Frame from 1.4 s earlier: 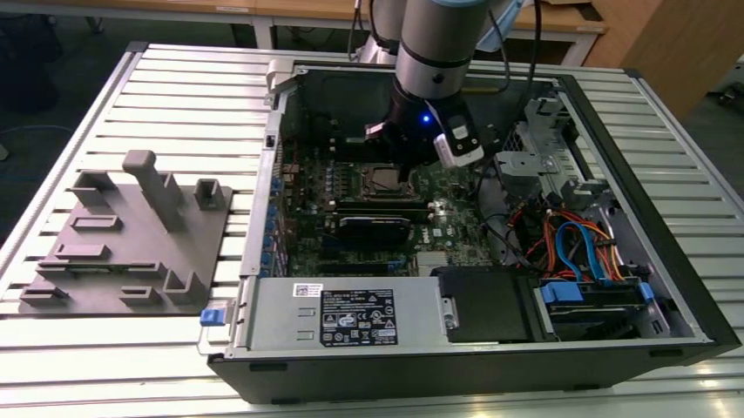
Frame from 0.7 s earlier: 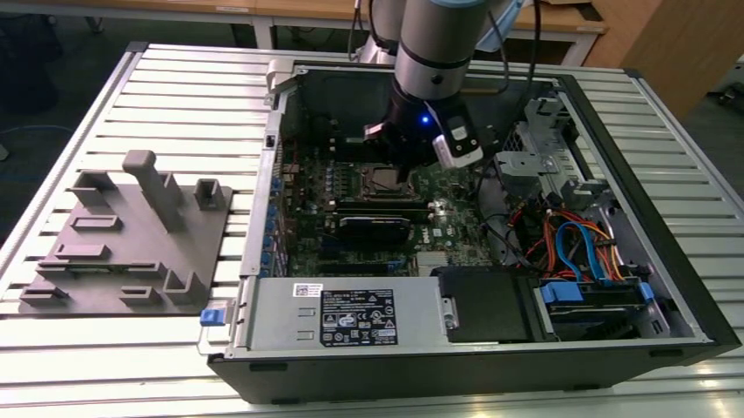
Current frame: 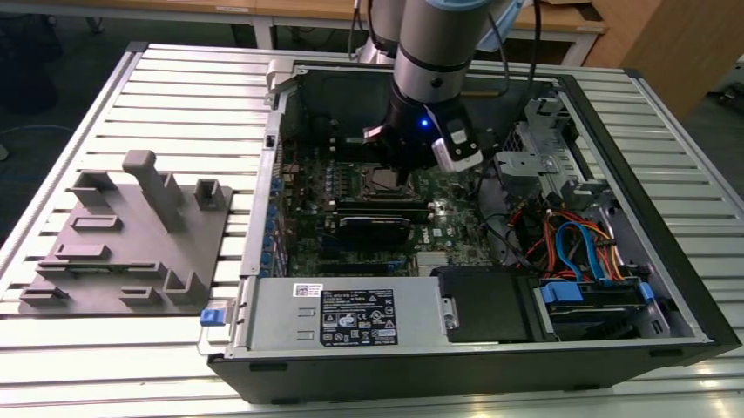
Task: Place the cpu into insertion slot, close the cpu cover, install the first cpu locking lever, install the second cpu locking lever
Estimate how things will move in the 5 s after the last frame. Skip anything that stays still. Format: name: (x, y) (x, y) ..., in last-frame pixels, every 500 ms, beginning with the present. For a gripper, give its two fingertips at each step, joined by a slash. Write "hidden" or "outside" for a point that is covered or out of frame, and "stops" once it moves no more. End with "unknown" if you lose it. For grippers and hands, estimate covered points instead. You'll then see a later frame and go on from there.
gripper: (399, 188)/(398, 188) (398, 189)/(398, 189) (397, 191)/(397, 191) (395, 193)/(395, 193) (389, 194)/(389, 194) (382, 194)/(381, 194) (378, 196)/(378, 196) (378, 198)/(378, 198) stops

